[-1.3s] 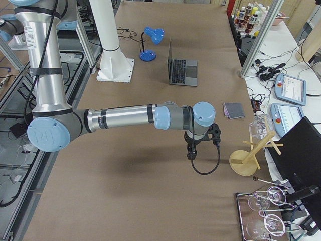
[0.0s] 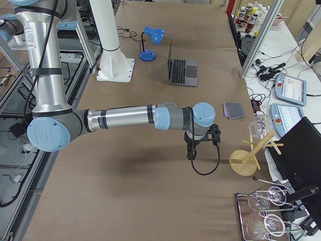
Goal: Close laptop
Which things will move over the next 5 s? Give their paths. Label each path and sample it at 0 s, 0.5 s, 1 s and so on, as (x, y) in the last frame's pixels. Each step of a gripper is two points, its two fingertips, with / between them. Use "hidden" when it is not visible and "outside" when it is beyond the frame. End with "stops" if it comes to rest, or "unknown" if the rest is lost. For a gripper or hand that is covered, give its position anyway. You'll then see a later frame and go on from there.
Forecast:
robot's left gripper: outside outside outside outside outside outside outside/(189, 3) (191, 16)/(191, 19) (186, 30)/(186, 30) (175, 36)/(175, 36) (168, 41)/(168, 41)
robot's right gripper: (188, 138)/(189, 155) (187, 138)/(189, 156) (188, 138)/(189, 155) (188, 138)/(189, 155) (188, 138)/(189, 155) (189, 135)/(191, 152) (195, 118)/(198, 133) (197, 102)/(200, 112) (190, 94)/(190, 94) (172, 80)/(172, 80) (160, 73)/(160, 73)

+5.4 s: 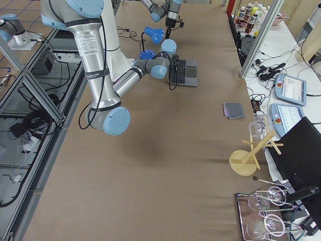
robot's left gripper: (165, 44)/(165, 44) (162, 46)/(162, 46) (161, 47)/(161, 47) (161, 47)/(161, 47) (165, 48)/(165, 48) (178, 47)/(178, 47) (186, 49)/(186, 49) (187, 51)/(187, 51) (190, 56)/(190, 56) (192, 62)/(192, 62) (192, 62)/(192, 62)
robot's right gripper: (157, 70)/(157, 70) (156, 68)/(156, 68) (158, 65)/(158, 65) (166, 65)/(166, 65) (171, 64)/(171, 64) (174, 64)/(174, 64) (181, 65)/(181, 65) (189, 71)/(189, 71) (192, 73)/(192, 73) (193, 75)/(193, 75) (195, 73)/(195, 73)

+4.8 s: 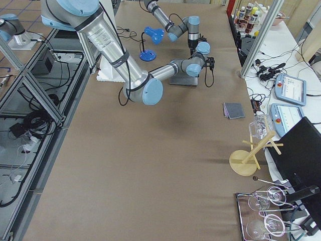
robot's left gripper: (192, 63)/(192, 63) (195, 57)/(195, 57) (197, 47)/(198, 47) (199, 23)/(202, 24) (190, 6)/(191, 8) outside/(183, 1) outside stops
robot's right gripper: (194, 75)/(194, 75) (196, 70)/(196, 70) (199, 67)/(199, 68) (210, 79)/(212, 89) (205, 102)/(210, 114) (194, 122)/(200, 136) (181, 136)/(184, 153) (175, 141)/(176, 158) stops

